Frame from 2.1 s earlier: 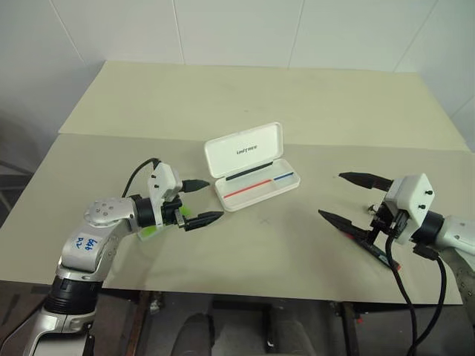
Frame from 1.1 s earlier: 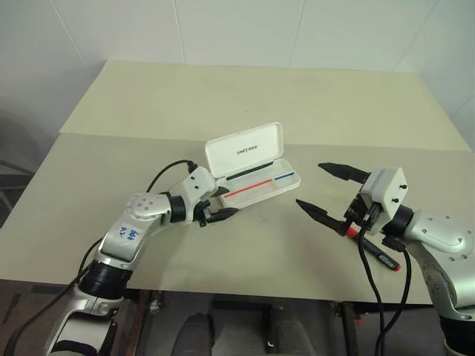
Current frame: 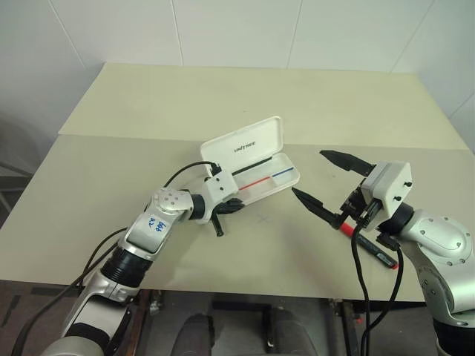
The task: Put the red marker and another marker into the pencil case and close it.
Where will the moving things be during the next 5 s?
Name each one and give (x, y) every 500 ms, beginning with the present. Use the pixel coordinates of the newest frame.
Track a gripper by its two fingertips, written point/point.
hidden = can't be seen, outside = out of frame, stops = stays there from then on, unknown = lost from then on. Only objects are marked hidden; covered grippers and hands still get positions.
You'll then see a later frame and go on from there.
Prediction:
white pencil case: (249, 164) (257, 179) (260, 192) (260, 194) (260, 194) (260, 194) (260, 194) (260, 194) (260, 194) (258, 194) (254, 194)
red-capped black marker: (369, 245) (369, 245) (369, 245) (369, 245) (369, 245) (369, 245) (369, 245) (337, 226) (306, 206) (276, 201) (255, 200)
left gripper: (239, 199)/(245, 205) (238, 215)/(243, 221) (238, 226)/(241, 235) (237, 221)/(239, 241) (234, 206)/(237, 238) (232, 193)/(236, 235) (232, 192)/(237, 234) (218, 196)/(222, 237) (203, 200)/(208, 240) (194, 198)/(200, 236) (192, 197)/(200, 236)
right gripper: (319, 152)/(292, 188) (321, 173)/(299, 209) (329, 182)/(308, 218) (336, 190)/(314, 224) (358, 205)/(336, 235) (377, 220)/(354, 245) (376, 240)/(363, 254) (343, 221)/(335, 234) (311, 202)/(307, 214) (282, 196)/(280, 208) (261, 195)/(260, 205)

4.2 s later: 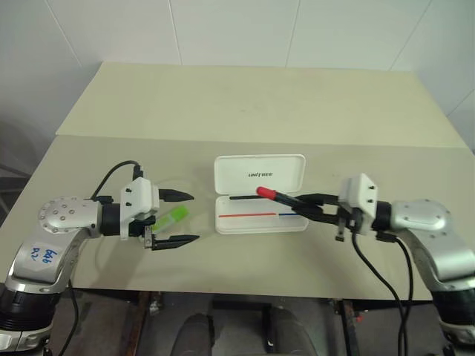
red-capped black marker: (289, 201) (268, 201) (250, 203) (243, 204) (243, 200) stops
green highlighter: (163, 224) (158, 225) (156, 226) (156, 226) (156, 226) (156, 226) (156, 226) (164, 224) (177, 220) (190, 217) (220, 210)
left gripper: (194, 198)/(200, 237) (193, 198)/(200, 236) (193, 198)/(201, 236) (195, 198)/(203, 237) (186, 202)/(195, 239) (163, 211)/(176, 243) (139, 221)/(156, 248) (146, 219)/(162, 243) (163, 217)/(175, 235) (181, 214)/(188, 228) (211, 205)/(216, 220)
right gripper: (295, 197)/(292, 209) (274, 196)/(272, 207) (255, 193)/(255, 208) (249, 187)/(250, 215) (258, 182)/(258, 222) (272, 185)/(270, 225) (287, 187)/(282, 228) (288, 190)/(283, 232) (290, 193)/(283, 234) (291, 195)/(284, 236) (302, 198)/(290, 237)

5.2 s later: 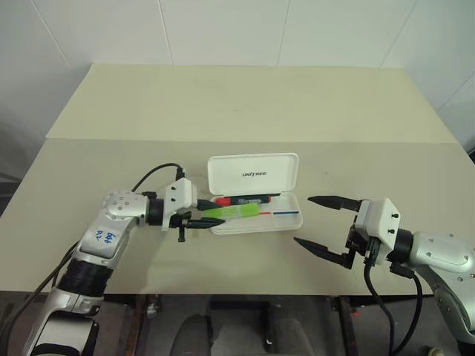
red-capped black marker: (243, 200) (243, 200) (242, 201) (245, 213) (244, 208) stops
green highlighter: (231, 212) (244, 216) (244, 221) (247, 231) stops
small gray wrapped eraser: hidden hidden hidden hidden hidden (368, 205) (368, 205) (368, 205) (362, 202) (340, 199) (293, 217)
left gripper: (222, 205)/(226, 221) (237, 208)/(239, 223) (238, 206)/(240, 228) (239, 203)/(241, 236) (238, 200)/(240, 234) (236, 190)/(240, 228) (241, 177)/(246, 216) (240, 174)/(247, 214) (239, 172)/(246, 214) (236, 174)/(244, 215) (229, 180)/(237, 220)
right gripper: (307, 199)/(294, 238) (310, 200)/(294, 237) (311, 196)/(293, 234) (308, 192)/(291, 231) (311, 189)/(294, 226) (344, 190)/(326, 221) (367, 183)/(351, 211) (372, 192)/(360, 216) (364, 200)/(359, 207) (342, 196)/(338, 203) (294, 213)/(292, 222)

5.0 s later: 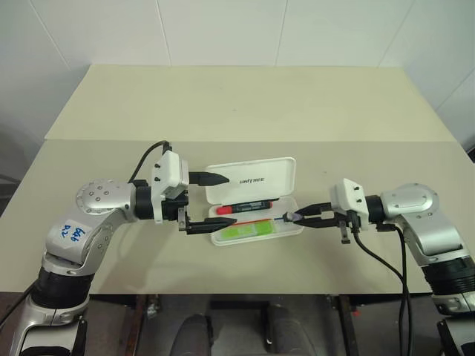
small gray wrapped eraser: (293, 217) (286, 222) stops
left gripper: (229, 180)/(237, 220) (228, 179)/(237, 220) (228, 179)/(237, 220) (228, 179)/(237, 219) (228, 179)/(237, 219) (228, 179)/(237, 219) (228, 179)/(237, 219) (228, 179)/(237, 219) (225, 180)/(234, 219) (212, 185)/(219, 216) (193, 197)/(194, 200)
right gripper: (294, 213)/(292, 222) (286, 216)/(285, 226) (282, 214)/(284, 234) (270, 217)/(271, 228) (258, 220)/(258, 222) (266, 220)/(266, 222) (270, 220)/(270, 223) (277, 216)/(277, 223) (290, 197)/(290, 221) (306, 190)/(302, 229) (302, 190)/(296, 230)

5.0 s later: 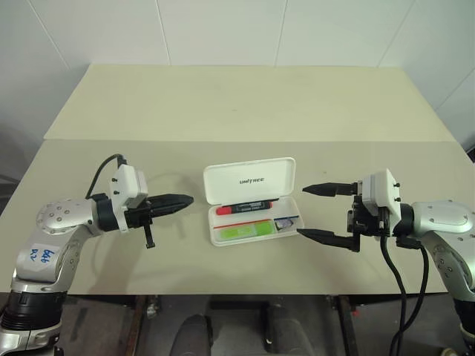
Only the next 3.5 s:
white pencil case: (253, 201) (253, 201) (253, 201) (254, 207) (256, 217) (257, 221) stops
left gripper: (193, 197)/(194, 200) (178, 168)/(180, 171) (210, 177)/(212, 181) (215, 176)/(216, 179) (233, 194)/(233, 198) (248, 213)/(248, 217) (246, 211)/(247, 215) (234, 199)/(235, 203)
right gripper: (302, 190)/(296, 230) (301, 188)/(295, 228) (298, 184)/(289, 223) (296, 183)/(288, 223) (297, 183)/(287, 221) (312, 196)/(300, 234) (312, 197)/(300, 235) (305, 192)/(292, 229)

